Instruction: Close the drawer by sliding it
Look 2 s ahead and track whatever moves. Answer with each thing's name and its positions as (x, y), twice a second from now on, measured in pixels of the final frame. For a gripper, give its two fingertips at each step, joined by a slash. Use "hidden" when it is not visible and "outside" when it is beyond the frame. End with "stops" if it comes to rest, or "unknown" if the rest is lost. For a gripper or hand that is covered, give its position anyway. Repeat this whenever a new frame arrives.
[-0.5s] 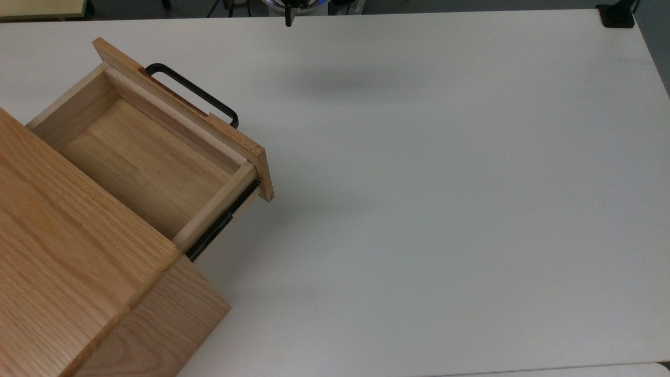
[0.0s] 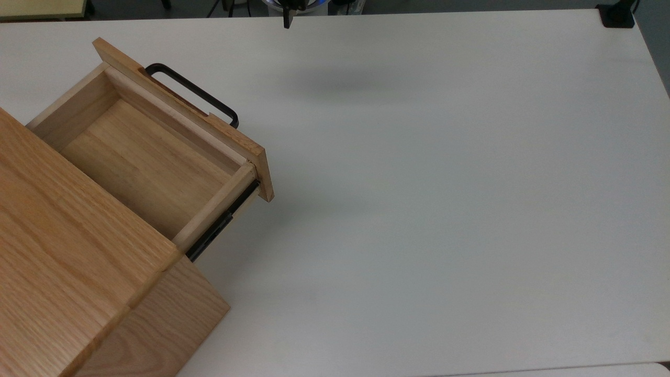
wooden drawer with black handle: (155, 149) (150, 153) (140, 163) (80, 223) (60, 243)
black robot gripper: (286, 27)/(290, 21) (253, 57)/(258, 51) (207, 110)/(214, 105) (141, 171)/(150, 166) (121, 189)/(132, 191)

